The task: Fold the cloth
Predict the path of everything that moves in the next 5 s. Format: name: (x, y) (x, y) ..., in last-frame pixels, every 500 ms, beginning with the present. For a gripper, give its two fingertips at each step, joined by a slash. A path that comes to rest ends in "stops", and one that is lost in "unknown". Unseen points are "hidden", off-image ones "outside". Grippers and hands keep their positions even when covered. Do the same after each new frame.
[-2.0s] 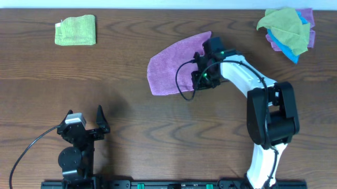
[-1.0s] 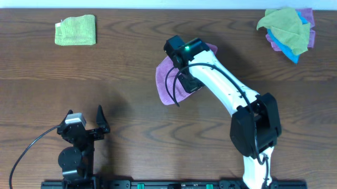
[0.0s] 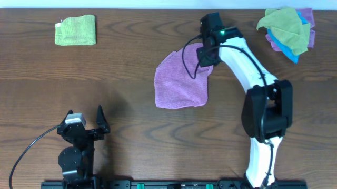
purple cloth: (183, 78) (183, 78) (183, 78) (183, 78) (184, 78) (194, 78) (211, 79) (218, 77) (227, 73) (233, 71) (233, 71)
robot's right gripper: (208, 61)/(208, 61) (203, 71)/(208, 70) (210, 70)/(215, 68) (209, 65)/(214, 64) (209, 68)/(213, 67) (225, 72)/(225, 72) (241, 55)/(241, 55) (251, 49)/(251, 49) (234, 51)/(241, 48) (223, 56)/(235, 50) (212, 50)/(212, 50)

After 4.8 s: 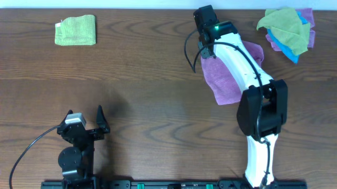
purple cloth: (233, 71) (233, 71) (233, 71) (220, 72) (199, 74) (190, 75) (190, 75) (190, 75) (190, 75) (190, 76) (184, 80)
robot's right gripper: (216, 48)/(216, 48) (210, 55)/(210, 55) (209, 56)/(209, 56) (193, 60)/(193, 60) (158, 77)/(158, 77) (143, 95)/(143, 95) (157, 69)/(157, 69) (158, 66)/(158, 66) (157, 71)/(157, 71) (158, 76)/(158, 76) (153, 86)/(153, 86)

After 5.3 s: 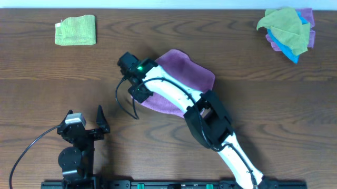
robot's left gripper: (72, 111)/(99, 107) (72, 111)/(99, 107) (72, 111)/(99, 107) (72, 111)/(99, 107) (85, 108)/(107, 105) (100, 105)/(116, 106) (112, 98)/(130, 101) (131, 90)/(151, 94) (126, 95)/(146, 98) (126, 91)/(145, 95) (129, 90)/(147, 94)
robot's right gripper: (143, 96)/(143, 96) (134, 108)/(134, 108) (137, 93)/(155, 77) (141, 76)/(165, 56) (194, 65)/(229, 46) (213, 70)/(252, 51) (205, 64)/(242, 46) (241, 55)/(281, 47) (268, 59)/(302, 61) (260, 63)/(292, 64) (260, 63)/(291, 65)

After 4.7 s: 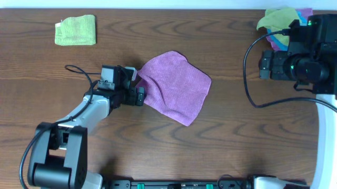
purple cloth: (173, 87) (174, 87) (172, 89) (166, 94) (161, 98) (160, 101) (160, 102) (161, 101) (161, 101) (163, 99) (163, 98)
robot's left gripper: (126, 91)/(146, 94) (131, 91)/(147, 94) (138, 97)/(139, 97) (126, 105)/(126, 105) (123, 110)/(124, 110) (126, 123)/(127, 123) (128, 124)/(128, 124) (129, 119)/(129, 119) (130, 116)/(131, 116) (133, 105)/(134, 105) (134, 103)/(134, 102)
robot's right gripper: (259, 63)/(292, 65) (260, 63)/(291, 65) (260, 63)/(290, 64) (257, 64)/(286, 65) (223, 97)/(243, 97) (197, 109)/(215, 105) (186, 109)/(202, 105) (194, 127)/(210, 124) (187, 133)/(203, 131) (183, 134)/(198, 132) (180, 131)/(193, 130)

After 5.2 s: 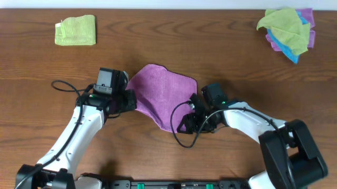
purple cloth: (163, 98) (165, 99) (166, 94) (166, 85) (165, 81) (165, 68) (167, 52) (168, 52) (168, 58) (171, 66) (175, 80)
robot's left gripper: (134, 101)/(134, 101) (132, 101)/(133, 101) (133, 103)/(133, 103) (136, 83)/(136, 83) (139, 79)/(139, 79) (139, 54)/(140, 54) (136, 39)/(137, 39) (133, 43)/(133, 43) (132, 48)/(133, 48) (133, 61)/(133, 61) (133, 73)/(133, 73)
robot's right gripper: (179, 132)/(189, 132) (187, 135)/(187, 135) (193, 113)/(193, 113) (194, 96)/(194, 96) (196, 86)/(196, 86) (195, 67)/(195, 67) (198, 38)/(198, 38) (200, 39)/(200, 39) (202, 49)/(202, 49) (208, 54)/(208, 54) (217, 62)/(217, 62)

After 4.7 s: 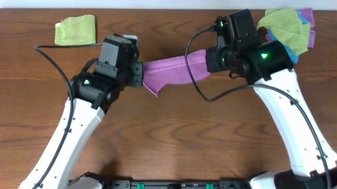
purple cloth: (175, 71) (176, 87) (176, 100) (174, 93) (173, 88) (171, 80) (168, 70) (165, 64) stops
robot's left gripper: (134, 67)/(135, 67) (131, 81)/(131, 81) (132, 93)/(132, 93) (134, 90)/(135, 90) (131, 79)/(132, 79) (133, 68)/(134, 68) (130, 54)/(131, 54) (114, 53)/(137, 49) (126, 78)/(147, 75) (134, 82)/(155, 80) (140, 90)/(159, 88)
robot's right gripper: (213, 57)/(213, 57) (219, 73)/(219, 73) (217, 87)/(217, 87) (211, 85)/(211, 85) (208, 72)/(208, 72) (198, 61)/(198, 61) (194, 44)/(194, 44) (183, 42)/(208, 41) (194, 64)/(217, 61) (204, 65)/(217, 65) (200, 73)/(212, 74)

